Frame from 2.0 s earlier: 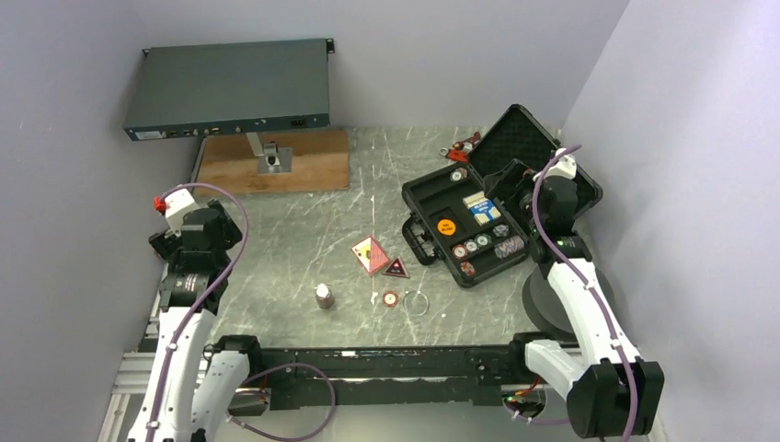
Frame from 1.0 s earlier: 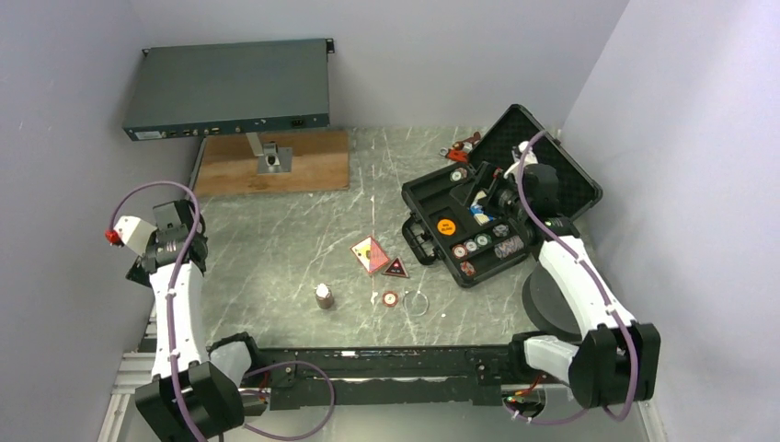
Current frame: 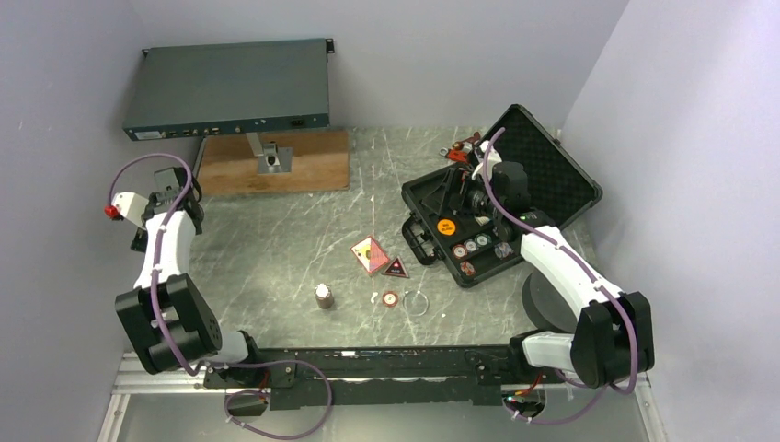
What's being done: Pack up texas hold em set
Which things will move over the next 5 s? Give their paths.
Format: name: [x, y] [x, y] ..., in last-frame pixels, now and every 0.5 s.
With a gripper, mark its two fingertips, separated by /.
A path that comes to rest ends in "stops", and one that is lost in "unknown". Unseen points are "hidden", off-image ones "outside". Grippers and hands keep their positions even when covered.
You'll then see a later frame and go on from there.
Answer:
robot's left gripper: [168, 257]/[179, 225] [163, 257]/[178, 225] [155, 261]/[168, 231] [156, 255]/[171, 226] [168, 256]/[185, 230] [157, 226]/[191, 219] [163, 230]/[194, 232] [161, 231]/[185, 233] [161, 242]/[182, 244] [163, 246]/[179, 247] [165, 249]/[179, 250]

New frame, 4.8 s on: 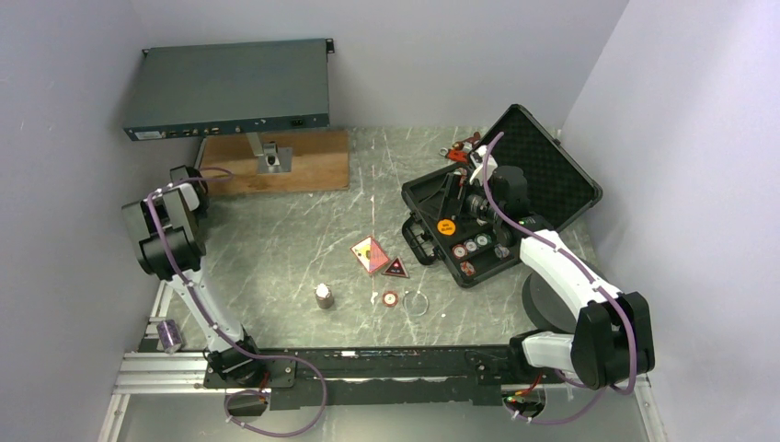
brown poker chip stack: hidden hidden hidden hidden [273, 206] [300, 210] [324, 215] [326, 219] stops
robot's left gripper: [165, 248]/[179, 249] [165, 230]/[180, 229] [165, 226]/[181, 222] [197, 218]/[214, 214] [267, 203]/[280, 208] [307, 197]/[314, 209] [325, 207]/[331, 221] stops
robot's right gripper: [420, 205]/[443, 206] [421, 205]/[444, 206] [424, 204]/[449, 204] [425, 205]/[450, 206] [411, 207]/[429, 215] [389, 184]/[398, 197] [355, 187]/[363, 203] [333, 199]/[342, 213] [329, 205]/[338, 217] [325, 213]/[334, 223] [323, 216]/[331, 225]

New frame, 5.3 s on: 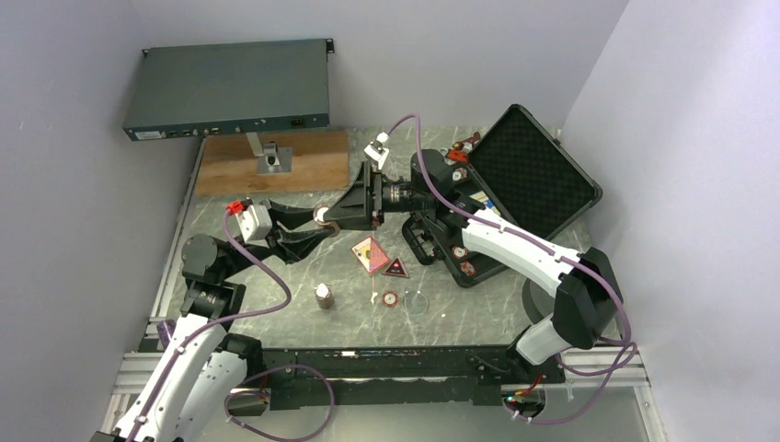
brown poker chip stack: [328, 222] [329, 228] [337, 213] [390, 179] [412, 178] [429, 182] [431, 180] [436, 181] [441, 182] stops
robot's left gripper: [326, 212]/[333, 228] [321, 205]/[335, 233] [311, 198]/[334, 232] [308, 198]/[331, 230] [282, 189]/[314, 210] [253, 196]/[291, 209] stops
robot's right gripper: [323, 216]/[331, 225] [324, 223]/[332, 230] [330, 208]/[343, 212] [380, 177]/[399, 179] [403, 178]/[423, 178] [420, 180]/[441, 179] [421, 179]/[441, 176] [425, 185]/[445, 178] [435, 183]/[455, 175] [434, 170]/[457, 162] [429, 172]/[432, 171]

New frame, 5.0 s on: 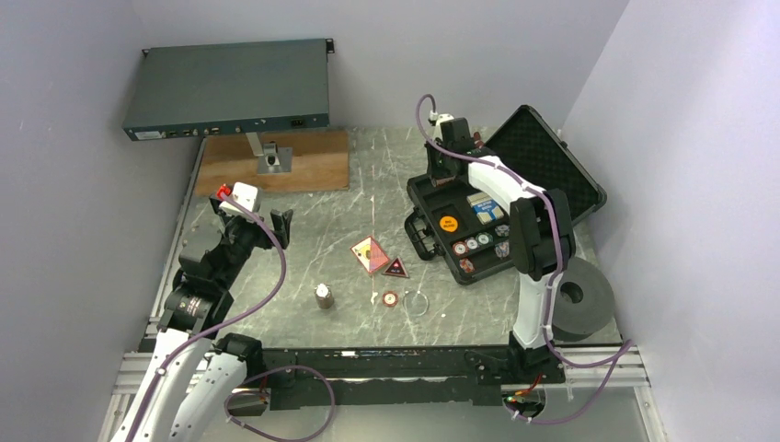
brown poker chip stack: [444, 179] [442, 182] [446, 180] [452, 176] [459, 171] [462, 172] [468, 172] [478, 170] [491, 168] stops
black poker case: [506, 195] [506, 195] [509, 196] [513, 196] [517, 196] [518, 197] [522, 198] stops
robot's right gripper: [429, 173]/[432, 172] [429, 181]/[432, 181] [438, 183]/[441, 182] [452, 177]/[457, 177] [444, 176]/[456, 175] [447, 166]/[450, 166] [466, 173]/[468, 173] [464, 172]/[474, 173] [503, 151]/[503, 151] [523, 156]/[523, 156] [509, 163]/[509, 163]

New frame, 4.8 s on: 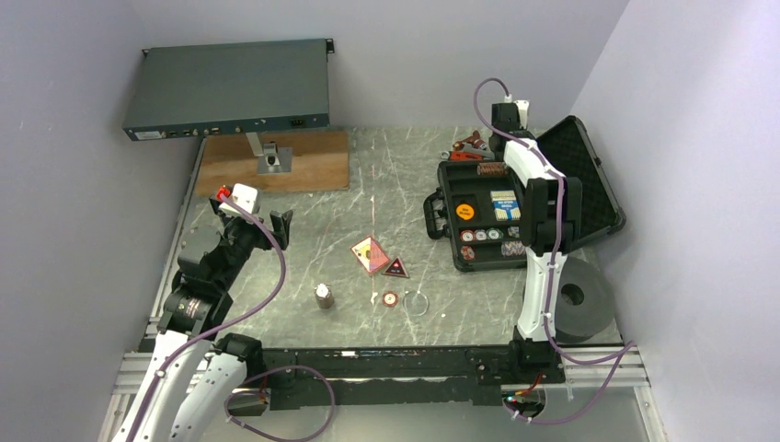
brown poker chip stack: [491, 168] [488, 168] [487, 168] [487, 168] [487, 168] hidden hidden hidden hidden [508, 166] [508, 166]
robot's left gripper: [256, 199]/[292, 211] [255, 199]/[292, 211] [255, 199]/[292, 211] [255, 199]/[292, 211] [255, 199]/[292, 211] [255, 199]/[292, 211] [256, 199]/[292, 211] [255, 199]/[292, 211] [254, 200]/[291, 212] [237, 202]/[278, 209] [227, 205]/[270, 208]
robot's right gripper: [516, 157]/[517, 157] [506, 166]/[507, 166] [507, 168]/[507, 168] [491, 152]/[492, 152] [461, 165]/[462, 165] [477, 170]/[478, 170] [491, 170]/[493, 170] [465, 151]/[480, 150] [424, 183]/[447, 181] [373, 221]/[401, 209] [360, 251]/[386, 234]

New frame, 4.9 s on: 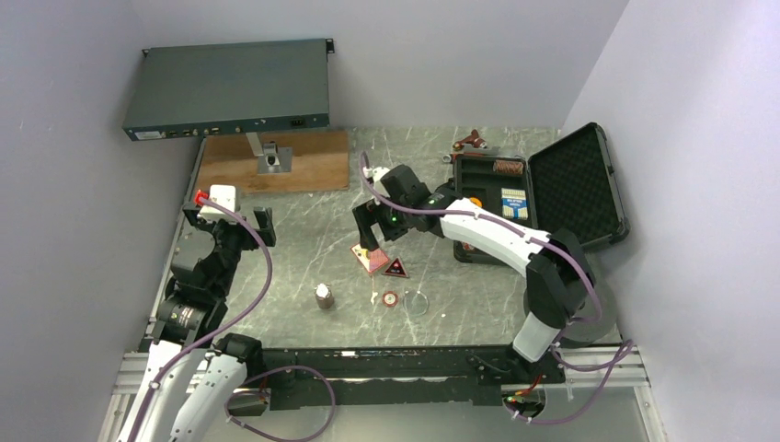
red card deck: [370, 254] [370, 254] [370, 254] [370, 255] [368, 249] [366, 224] [425, 186] [458, 189] [476, 194] stops
robot's left gripper: [227, 205]/[270, 208] [226, 205]/[270, 208] [226, 205]/[269, 208] [226, 205]/[269, 208] [221, 206]/[264, 207] [209, 207]/[254, 204] [215, 214]/[259, 211] [218, 213]/[262, 212] stops
robot's right gripper: [362, 245]/[389, 229] [357, 261]/[384, 244] [359, 266]/[385, 248] [361, 265]/[380, 251] [361, 264]/[378, 251] [351, 229]/[371, 216] [422, 177]/[445, 173] [459, 176]/[482, 177] [467, 190]/[489, 191] stops

